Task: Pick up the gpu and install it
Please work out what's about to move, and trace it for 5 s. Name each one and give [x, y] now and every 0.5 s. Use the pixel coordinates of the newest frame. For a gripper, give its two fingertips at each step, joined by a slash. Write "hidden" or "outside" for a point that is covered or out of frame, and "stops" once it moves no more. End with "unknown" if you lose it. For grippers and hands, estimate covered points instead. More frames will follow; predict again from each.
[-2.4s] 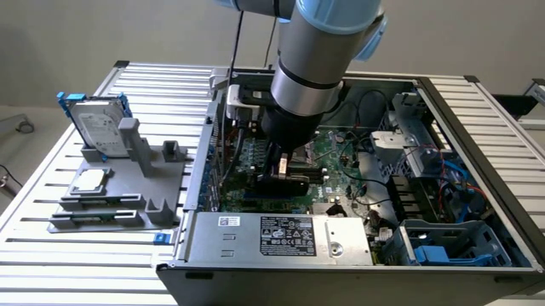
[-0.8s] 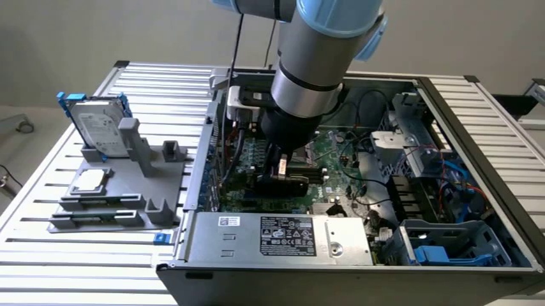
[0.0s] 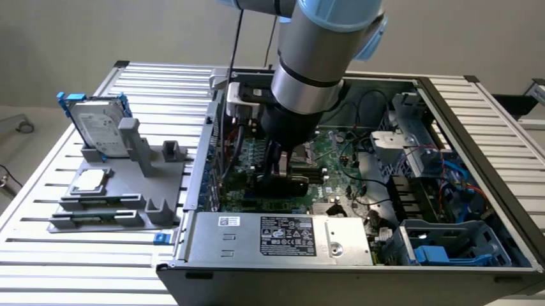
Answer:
gripper: [266, 168]/[266, 186] [266, 161]/[267, 183] [267, 155]/[267, 177] [267, 151]/[267, 169] [267, 156]/[267, 165] [267, 160]/[267, 161] [267, 160]/[267, 161] [267, 160]/[267, 161] [267, 160]/[267, 161] [258, 161]/[258, 161] [260, 160]/[260, 160]

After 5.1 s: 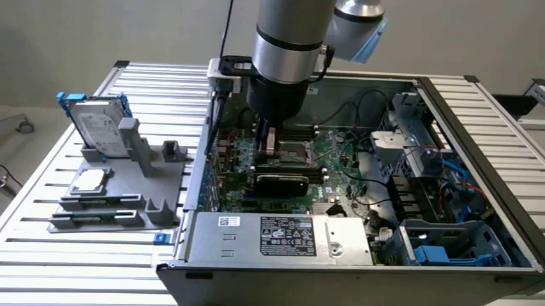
gripper: [261, 160]/[261, 160] [263, 163]/[263, 163] [264, 166]/[264, 166] [264, 168]/[264, 168] [265, 170]/[265, 170] [264, 171]/[264, 171] [264, 171]/[264, 171] [264, 171]/[264, 172] [264, 173]/[264, 173] [264, 173]/[264, 173] [264, 166]/[264, 167]

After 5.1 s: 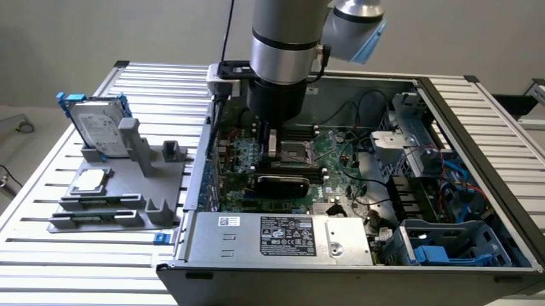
gripper: [264, 165]/[264, 165] [262, 164]/[262, 164] [256, 165]/[256, 165] [249, 165]/[249, 165] [242, 164]/[242, 164] [239, 164]/[239, 164] [235, 163]/[235, 163] [230, 163]/[230, 163] stops

